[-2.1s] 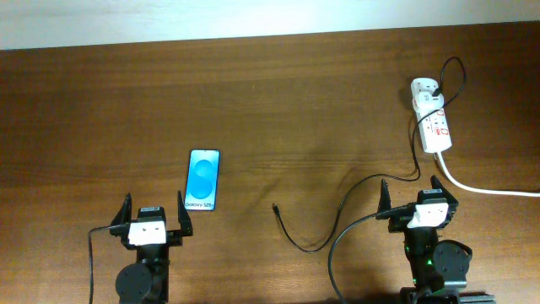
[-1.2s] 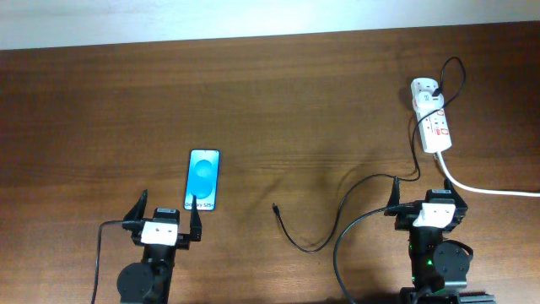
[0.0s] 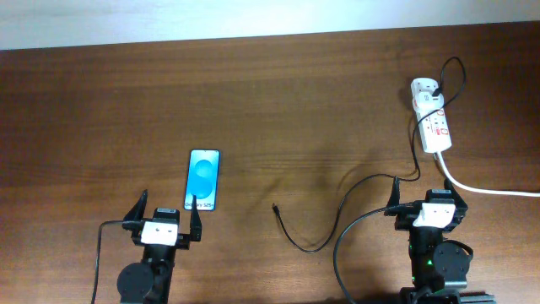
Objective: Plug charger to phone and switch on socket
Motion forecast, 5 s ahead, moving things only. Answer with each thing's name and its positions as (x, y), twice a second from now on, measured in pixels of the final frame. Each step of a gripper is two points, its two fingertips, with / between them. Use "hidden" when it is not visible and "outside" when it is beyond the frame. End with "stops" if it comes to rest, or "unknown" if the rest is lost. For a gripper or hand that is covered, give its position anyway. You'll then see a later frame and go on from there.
robot's left gripper: (148, 192)/(194, 197) (148, 192)/(194, 197) (148, 192)/(194, 197) (152, 191)/(197, 197) (149, 182)/(198, 193) (169, 155)/(213, 172) (189, 163)/(225, 169) (179, 180)/(216, 181) (184, 178)/(221, 180) stops

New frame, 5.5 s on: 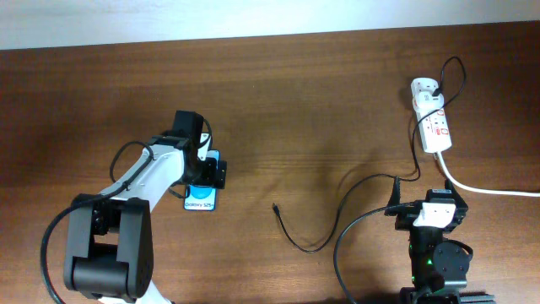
blue-screen smartphone: (202, 180) (200, 180) (200, 180) (199, 178) (209, 176) (225, 175) (241, 174) (253, 173) (262, 171) stops
robot's left gripper: (184, 179)/(220, 182) (185, 180)/(218, 182) (187, 180)/(216, 182) (186, 186)/(215, 188) (189, 177)/(218, 178) (206, 176)/(233, 173) (231, 178)/(254, 169) (245, 181)/(263, 163) (257, 181)/(270, 156) stops

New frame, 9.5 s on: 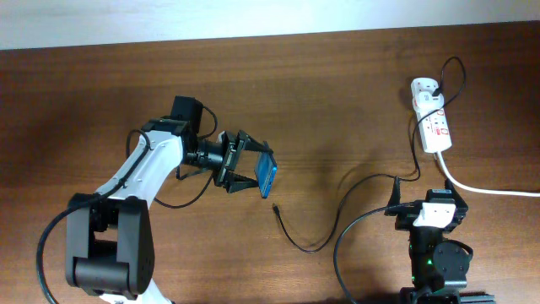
blue-screen smartphone: (266, 170) (266, 170) (266, 170) (266, 170) (266, 170) (266, 170) (267, 171) (268, 167) (263, 140) (253, 121) (258, 126)
robot's left gripper: (261, 182)/(271, 153) (261, 182)/(271, 153) (261, 182)/(271, 153) (261, 182)/(271, 153) (261, 182)/(271, 153) (263, 183)/(274, 154) (262, 183)/(273, 154) (262, 182)/(273, 153) (261, 154)/(272, 126) (245, 131)/(258, 103) (249, 138)/(266, 110)
robot's right gripper: (397, 178)/(445, 180) (397, 178)/(445, 180) (397, 178)/(445, 180) (397, 178)/(445, 180) (397, 178)/(445, 180) (397, 178)/(445, 180) (392, 178)/(440, 178) (384, 184)/(432, 177) (376, 201)/(420, 190) (349, 201)/(380, 187) (335, 174)/(347, 174)

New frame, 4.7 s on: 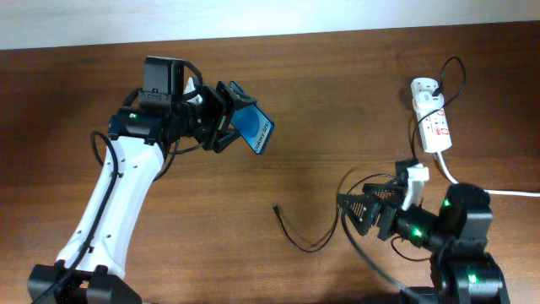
blue-screen smartphone: (248, 118) (264, 131) (273, 134) (277, 137) (281, 140) (285, 144) (287, 145) (287, 145) (288, 145) (293, 142) (302, 134)
robot's left gripper: (241, 131)/(254, 102) (254, 141)/(271, 113) (263, 146)/(279, 117) (267, 148)/(283, 119) (270, 152)/(288, 124) (275, 155)/(293, 127) (276, 156)/(295, 128) (276, 156)/(295, 128) (275, 155)/(293, 127) (275, 159)/(298, 122) (274, 157)/(301, 125)
robot's right gripper: (338, 196)/(362, 186) (329, 174)/(341, 175) (293, 168)/(310, 163) (280, 157)/(296, 156) (282, 149)/(297, 148) (284, 147)/(295, 146) (280, 150)/(290, 149) (281, 148)/(288, 148) (286, 146)/(286, 146) (287, 143)/(287, 143) (300, 137)/(300, 137)

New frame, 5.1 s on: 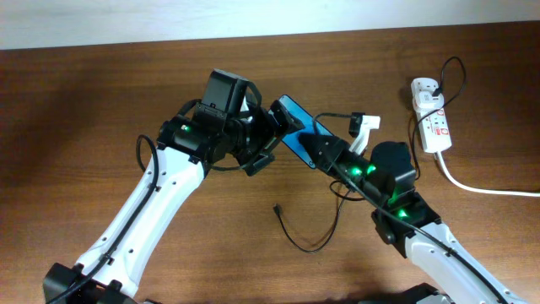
blue-screen smartphone: (304, 132) (318, 134) (332, 137) (341, 119) (326, 117) (309, 111) (307, 111) stops
robot's left gripper: (274, 157)/(302, 126) (280, 140)/(308, 121) (289, 132)/(309, 125) (295, 129)/(306, 125) (297, 123)/(307, 115) (296, 111)/(307, 102) (294, 102)/(302, 94) (294, 98)/(299, 93) (291, 95)/(298, 90) (296, 96)/(302, 91) (298, 94)/(299, 92)
robot's right gripper: (303, 136)/(303, 136) (325, 139)/(325, 139) (335, 142)/(335, 142) (346, 126)/(346, 126) (330, 123)/(330, 123) (311, 118)/(311, 118) (308, 116)/(308, 116) stops

